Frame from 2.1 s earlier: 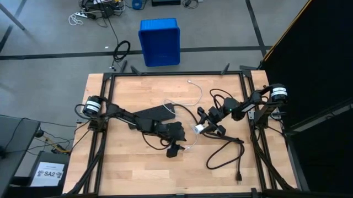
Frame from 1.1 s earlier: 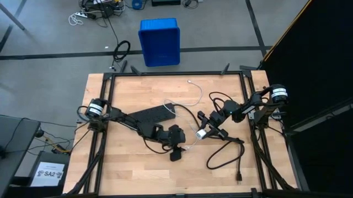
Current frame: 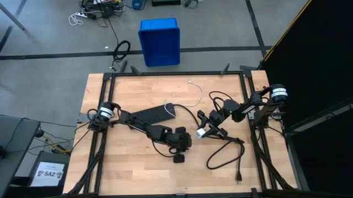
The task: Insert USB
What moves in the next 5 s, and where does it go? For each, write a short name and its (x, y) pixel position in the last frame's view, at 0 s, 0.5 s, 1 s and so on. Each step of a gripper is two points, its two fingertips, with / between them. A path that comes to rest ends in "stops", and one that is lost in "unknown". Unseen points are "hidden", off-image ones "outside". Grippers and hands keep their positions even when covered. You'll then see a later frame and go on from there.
white USB charger: (200, 133) (204, 135) (189, 123) (182, 123) (181, 122) (183, 122) (183, 123) (183, 124) (184, 126) (186, 124) (188, 122)
white USB cable: (186, 111) (187, 106) (183, 101) (184, 101) (184, 101) (185, 102) (184, 102) (183, 102) stops
robot's left gripper: (189, 148)/(189, 148) (185, 127)/(185, 127) (176, 114)/(176, 114) (181, 117)/(181, 117) (179, 118)/(179, 118) (180, 127)/(180, 127) (179, 127)/(179, 127) (179, 127)/(179, 127) (177, 129)/(178, 129) (180, 129)/(180, 131) (175, 119)/(175, 119)
robot's right gripper: (201, 136)/(198, 133) (205, 138)/(201, 135) (187, 126)/(186, 121) (179, 125)/(178, 121) (179, 125)/(178, 121) (181, 125)/(180, 121) (181, 127)/(180, 124) (182, 129)/(181, 125) (182, 129)/(181, 125) (179, 130)/(177, 126) (182, 128)/(181, 125)

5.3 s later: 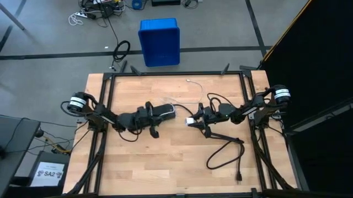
white USB charger: (190, 121) (193, 130) (195, 133) stops
robot's left gripper: (169, 114)/(169, 114) (171, 118)/(171, 118) (172, 119)/(172, 119) (179, 115)/(179, 115) (184, 114)/(184, 114) (185, 116)/(185, 116) (185, 116)/(185, 116) (185, 121)/(185, 121) (179, 124)/(180, 128) (177, 128)/(177, 132) (179, 130)/(179, 132)
robot's right gripper: (188, 124)/(187, 121) (192, 132)/(192, 129) (189, 133)/(188, 125) (178, 126)/(178, 119) (176, 125)/(176, 119) (170, 126)/(170, 120) (170, 124)/(170, 123) (172, 126)/(172, 126) (174, 128)/(174, 128) (175, 130)/(175, 130) (176, 132)/(176, 132)

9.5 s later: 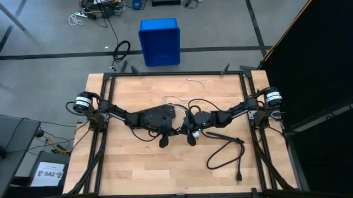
robot's right gripper: (175, 133)/(175, 133) (176, 133)/(176, 133) (176, 134)/(176, 134) (176, 133)/(176, 133) (175, 132)/(175, 132) (174, 131)/(174, 131) (174, 130)/(174, 130) (174, 131)/(173, 129) (175, 128)/(175, 125) (179, 124)/(179, 122) (180, 124)/(180, 122)

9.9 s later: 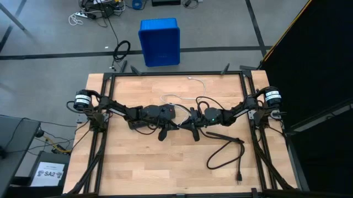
white USB charger: (195, 134) (195, 134) hidden hidden hidden (199, 139) (202, 142) (204, 144) (205, 145) hidden hidden
robot's left gripper: (179, 127)/(179, 127) (181, 125)/(181, 125) (172, 122)/(172, 122) (172, 124)/(172, 124) (172, 125)/(172, 125) stops
robot's right gripper: (178, 127)/(178, 127) (180, 131)/(180, 128) (188, 134)/(188, 131) (192, 131)/(194, 128) (194, 134)/(196, 130) (194, 138)/(197, 133) (198, 141)/(201, 137) (201, 145)/(205, 141) (205, 140)/(209, 137) (204, 145)/(209, 142) (202, 148)/(210, 143)

